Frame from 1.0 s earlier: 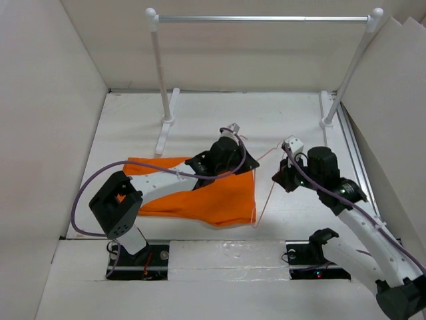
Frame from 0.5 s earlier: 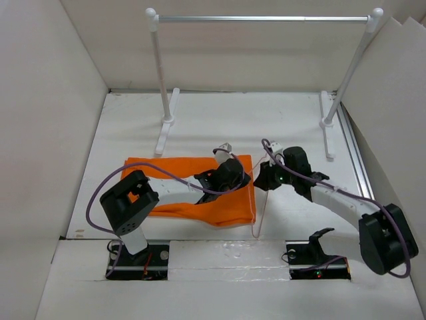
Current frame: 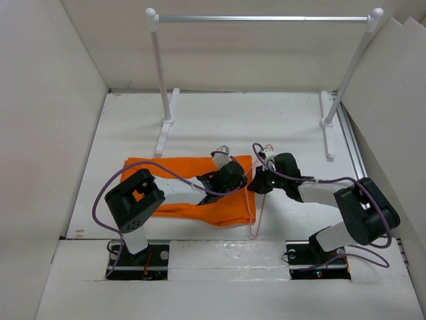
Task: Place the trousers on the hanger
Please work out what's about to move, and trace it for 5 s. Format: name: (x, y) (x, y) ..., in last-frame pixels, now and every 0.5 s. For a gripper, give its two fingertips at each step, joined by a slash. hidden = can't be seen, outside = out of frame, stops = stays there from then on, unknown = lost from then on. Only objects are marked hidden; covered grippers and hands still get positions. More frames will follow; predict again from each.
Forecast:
orange trousers: (191, 189) (212, 188) (229, 187) (230, 187) (233, 183) (237, 173) (241, 170) (244, 172) (238, 158) (270, 123) (307, 106)
pink wire hanger: (257, 189) (245, 185) (226, 185) (224, 183) (229, 174) (238, 157) (246, 148) (246, 148) (253, 130) (282, 82) (324, 64)
robot's left gripper: (245, 178)/(247, 178) (235, 175)/(236, 175) (214, 175)/(216, 175) (215, 170)/(216, 170) (221, 165)/(223, 165) (236, 141)/(238, 141) (250, 129)/(252, 130) (249, 131)/(251, 131) (232, 104)/(252, 105) (208, 98)/(234, 99) (206, 151)/(230, 151)
robot's right gripper: (248, 188)/(248, 188) (268, 181)/(268, 181) (288, 182)/(288, 182) (289, 183)/(289, 183) (289, 184)/(289, 184) (288, 158)/(300, 154) (238, 158)/(248, 147) (228, 165)/(230, 164) (239, 147)/(239, 147) (273, 92)/(273, 92) (320, 68)/(320, 68)

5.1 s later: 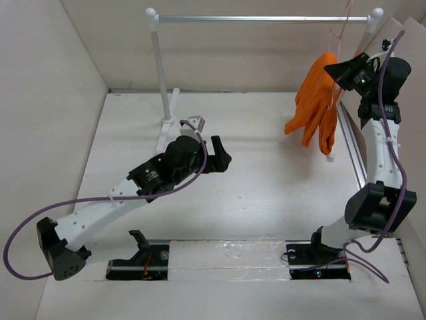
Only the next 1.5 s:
orange trousers: (316, 103) (315, 105) (315, 99) (315, 94)
pink wire hanger: (335, 61) (337, 66) (341, 61) (343, 57)
robot's left gripper: (207, 157)/(231, 157) (211, 159)/(235, 159) (210, 153)/(236, 152) (192, 142)/(218, 139)
robot's right gripper: (326, 66)/(326, 66) (325, 72)/(331, 78) (340, 80)/(360, 86) (283, 153)/(300, 150)

